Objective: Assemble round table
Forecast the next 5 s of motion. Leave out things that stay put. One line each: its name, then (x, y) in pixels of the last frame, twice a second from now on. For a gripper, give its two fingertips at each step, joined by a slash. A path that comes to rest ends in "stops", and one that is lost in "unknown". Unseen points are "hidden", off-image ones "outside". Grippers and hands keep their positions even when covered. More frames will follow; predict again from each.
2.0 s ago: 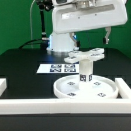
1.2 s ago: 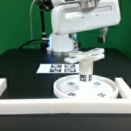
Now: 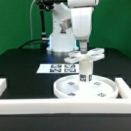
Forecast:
gripper: (84, 53)/(86, 49) (85, 58)/(86, 53) (85, 59)/(86, 55) (83, 59)/(87, 55) (79, 58)/(91, 56) (79, 58)/(93, 56) (79, 58)/(93, 57) (81, 57)/(90, 58) (84, 57)/(87, 59) (86, 56)/(85, 59) (86, 50)/(89, 53)

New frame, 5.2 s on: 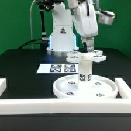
gripper: (87, 48)/(90, 51) (83, 50)/(95, 52) (77, 51)/(98, 50) (76, 52)/(98, 49) (79, 53)/(97, 48) (79, 54)/(91, 49) (83, 55)/(85, 51) (86, 58)/(83, 53) (86, 59)/(85, 56) (85, 59)/(85, 56) (79, 58)/(90, 56)

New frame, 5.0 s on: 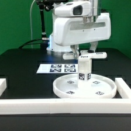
gripper: (79, 58)/(90, 56) (79, 58)/(92, 57) (78, 58)/(93, 57) (80, 57)/(92, 58) (82, 57)/(90, 59) (85, 57)/(85, 59) (88, 56)/(83, 59) (93, 47)/(89, 49) (89, 48)/(96, 49) (88, 48)/(105, 47) (84, 49)/(106, 47)

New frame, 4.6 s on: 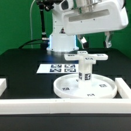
gripper: (88, 48)/(106, 47) (83, 50)/(105, 46) (83, 50)/(103, 46) (83, 54)/(98, 48) (81, 57)/(95, 51) (78, 59)/(93, 53) (78, 60)/(93, 54) (83, 55)/(86, 54) (84, 55)/(84, 55) (85, 55)/(88, 53) (81, 57)/(91, 52)

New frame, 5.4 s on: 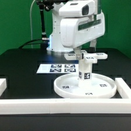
gripper: (81, 59)/(91, 53) (78, 60)/(89, 55) (80, 60)/(87, 56) (80, 59)/(92, 56) (79, 58)/(93, 57) (79, 57)/(93, 57) (82, 56)/(90, 58) (84, 56)/(88, 58) (86, 56)/(85, 59) (90, 56)/(81, 59) (90, 56)/(80, 58)

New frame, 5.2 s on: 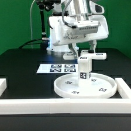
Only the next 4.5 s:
gripper: (91, 56)/(79, 58) (95, 48)/(81, 51) (93, 48)/(85, 50) (90, 48)/(100, 49) (87, 49)/(103, 48) (83, 49)/(105, 47) (82, 50)/(102, 46) (80, 55)/(95, 50) (78, 58)/(93, 53) (79, 58)/(91, 54)

